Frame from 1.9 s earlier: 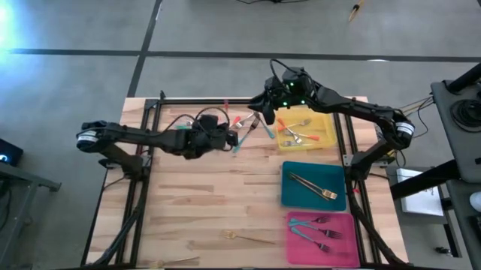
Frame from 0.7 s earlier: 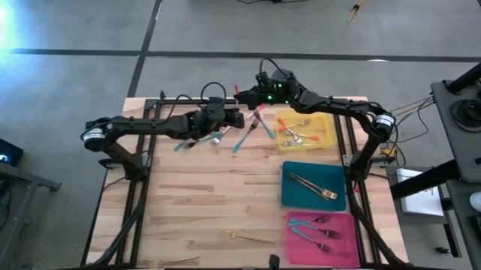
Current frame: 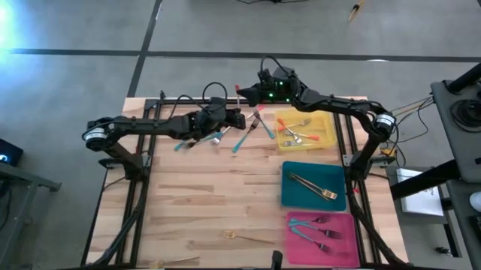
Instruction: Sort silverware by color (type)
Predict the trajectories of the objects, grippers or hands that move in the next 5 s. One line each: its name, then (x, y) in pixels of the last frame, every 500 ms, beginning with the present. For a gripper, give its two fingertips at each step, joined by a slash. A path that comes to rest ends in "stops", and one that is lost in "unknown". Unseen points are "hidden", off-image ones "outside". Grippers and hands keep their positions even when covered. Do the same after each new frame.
orange-handled silver fork: (238, 101) (240, 103) (295, 114) (300, 123) (306, 132) stops
robot's left gripper: (240, 109)/(240, 109) (241, 107)/(243, 107) (239, 105)/(245, 108) (241, 115)/(246, 118) (225, 147)/(229, 152) (235, 160)/(238, 165) (231, 203)/(229, 209) (243, 231)/(241, 237) (244, 235)/(241, 240) (240, 232)/(239, 237) (236, 235)/(236, 235)
robot's right gripper: (237, 91)/(237, 91) (238, 92)/(238, 92) (279, 101)/(279, 101) (297, 117)/(298, 116) (295, 115)/(298, 112) (301, 123)/(303, 120) stops

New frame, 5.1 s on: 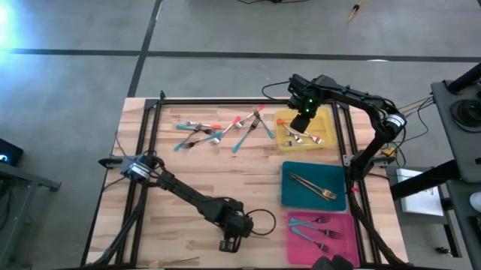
gold fork: (250, 236) (239, 199) (239, 148) (243, 108) (248, 93) (251, 89) (251, 89) (265, 102) (288, 124) (311, 145) (322, 171)
robot's left gripper: (236, 233)/(236, 234) (230, 203)/(230, 203) (234, 150)/(234, 150) (241, 115)/(241, 115) (245, 100)/(245, 100) (250, 99)/(250, 99) (249, 99)/(249, 99) (252, 101)/(254, 102) (242, 101)/(247, 107) (235, 103)/(239, 109) (221, 115)/(226, 120)
robot's right gripper: (300, 123)/(302, 121) (299, 123)/(301, 120) (268, 120)/(269, 119) (256, 100)/(256, 98) (251, 86)/(254, 84) (251, 82)/(254, 80) (253, 81)/(253, 81) (253, 81)/(253, 81) (272, 94)/(272, 94) (299, 132)/(299, 132) (306, 161)/(306, 161)

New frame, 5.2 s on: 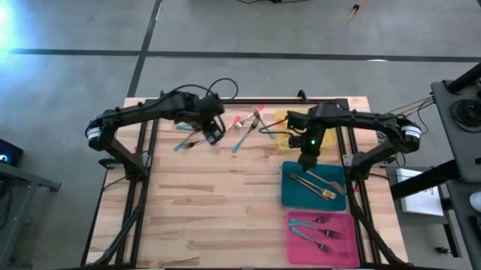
gold fork: (325, 182) (322, 182) (318, 181) (314, 179) stops
gold fork: (174, 262) (174, 262) (174, 262) (174, 262) hidden hidden hidden hidden hidden (206, 175) (211, 154)
robot's left gripper: (209, 123)/(214, 129) (189, 139)/(193, 146) (168, 167)/(169, 176) (170, 224)/(169, 232) (177, 260)/(178, 267) (181, 261)/(181, 267) (181, 256)/(182, 262) (182, 253)/(182, 253) (194, 229)/(194, 229) (206, 178)/(206, 178) (206, 135)/(206, 135)
robot's right gripper: (304, 170)/(304, 170) (303, 167)/(304, 166) (285, 155)/(289, 151) (270, 145)/(272, 141) (277, 149)/(279, 145) (277, 149)/(279, 145) (277, 150)/(279, 146) (276, 151)/(278, 148) (275, 151)/(277, 148) (265, 150)/(267, 147) (232, 138)/(236, 134)

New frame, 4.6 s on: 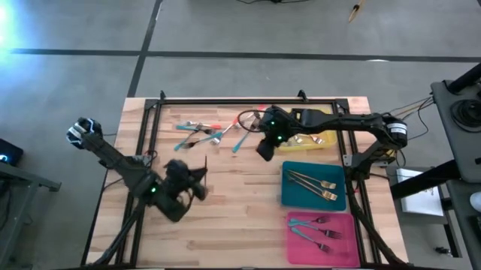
gold fork: (206, 175) (213, 149) (220, 123) (226, 120) hidden hidden (234, 158) stops
robot's left gripper: (207, 170)/(207, 170) (209, 131)/(209, 131) (220, 115)/(220, 115) (230, 114)/(230, 114) (231, 114)/(231, 114) (230, 125)/(230, 125) (218, 157)/(218, 157) (237, 119)/(237, 119) (230, 126)/(230, 126) (220, 133)/(220, 133) (213, 135)/(213, 135)
robot's right gripper: (257, 150)/(259, 146) (228, 132)/(233, 128) (223, 127)/(227, 124) (223, 126)/(227, 122) (225, 125)/(228, 123) (233, 129)/(237, 126) (244, 147)/(246, 141) (246, 149)/(248, 143) (246, 148)/(248, 143) (242, 150)/(244, 144) (242, 158)/(242, 152)

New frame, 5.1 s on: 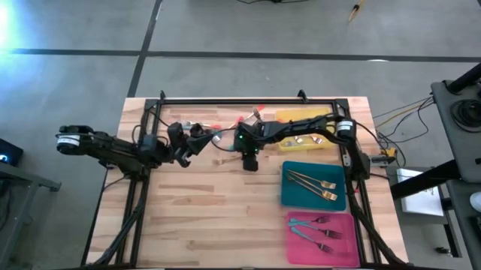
gold fork: (234, 158) (234, 158) (234, 155) (252, 146) (277, 160) (302, 175) (308, 178) stops
robot's left gripper: (213, 136)/(213, 136) (212, 136)/(212, 136) (211, 136)/(211, 136) (205, 133)/(205, 133) (204, 132)/(204, 132) (204, 132)/(204, 132) (205, 133)/(205, 133) (206, 133)/(206, 133) (205, 128)/(205, 128) (204, 123)/(204, 123) (198, 118)/(198, 118)
robot's right gripper: (241, 158)/(241, 153) (238, 158)/(238, 153) (240, 158)/(240, 157) (253, 145)/(253, 145) (290, 166)/(290, 166) (304, 178)/(304, 178) (316, 179)/(317, 179) (292, 176)/(293, 171) (257, 147)/(256, 141) (246, 142)/(245, 138) (241, 138)/(240, 134)

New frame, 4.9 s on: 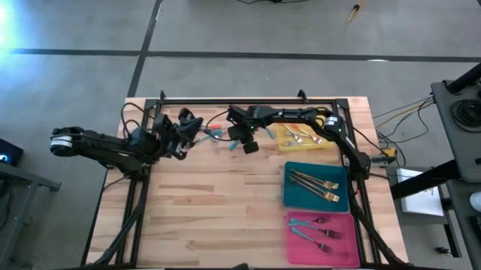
teal-handled dark fork: (245, 135) (244, 135) (242, 135) (253, 139) (286, 171) (315, 210) (325, 229) (319, 230) stops
robot's left gripper: (202, 120)/(202, 120) (185, 117)/(185, 117) (178, 113)/(178, 113) (177, 110)/(177, 110) (171, 101)/(171, 101) (148, 84)/(148, 84) (163, 93)/(163, 93) (159, 105)/(159, 105) (173, 119)/(173, 119) (190, 141)/(190, 141) (198, 137)/(198, 137)
robot's right gripper: (240, 139)/(239, 135) (244, 139)/(243, 135) (243, 138)/(243, 138) (243, 132)/(243, 132) (281, 170)/(281, 170) (318, 217)/(318, 217) (320, 229)/(321, 228) (312, 226)/(315, 222) (297, 207)/(299, 206) (284, 176)/(285, 174) (283, 164)/(285, 162)

